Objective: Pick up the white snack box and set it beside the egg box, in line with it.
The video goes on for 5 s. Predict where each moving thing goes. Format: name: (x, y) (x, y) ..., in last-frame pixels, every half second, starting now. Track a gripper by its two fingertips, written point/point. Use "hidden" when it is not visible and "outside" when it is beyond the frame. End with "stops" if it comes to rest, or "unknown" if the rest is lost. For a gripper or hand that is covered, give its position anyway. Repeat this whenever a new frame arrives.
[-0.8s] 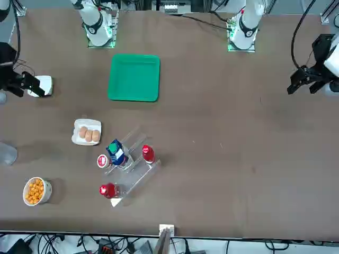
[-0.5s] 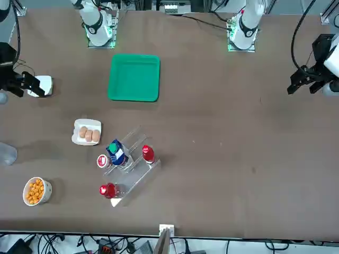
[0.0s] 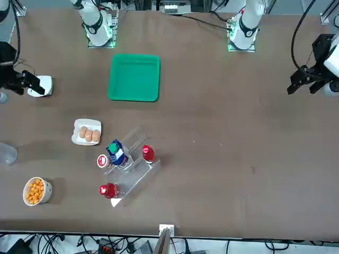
white snack box: (40, 86) (40, 86) (40, 86) (40, 86) (40, 86) (40, 86) (39, 87) (37, 89) (35, 91) (33, 104) (42, 124)
left gripper: (43, 93)/(22, 94) (41, 73)/(39, 77) (47, 78)/(47, 83) (52, 84)/(54, 90) (54, 82)/(56, 88) (54, 83)/(56, 88) (51, 84)/(54, 89) (48, 86)/(50, 91) (44, 87)/(46, 92) (43, 99)/(45, 104) (53, 119)/(54, 124)

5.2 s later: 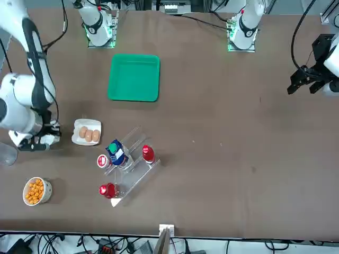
white snack box: (48, 134) (50, 135) (51, 130) stops
left gripper: (59, 129)/(60, 134) (61, 131)/(62, 136) (62, 127)/(63, 132) (63, 127)/(64, 132) (64, 127)/(65, 132) (64, 126)/(65, 133) (58, 118)/(59, 126) (49, 105)/(48, 111) (42, 93)/(30, 97) (44, 87)/(23, 89) (48, 86)/(27, 87)

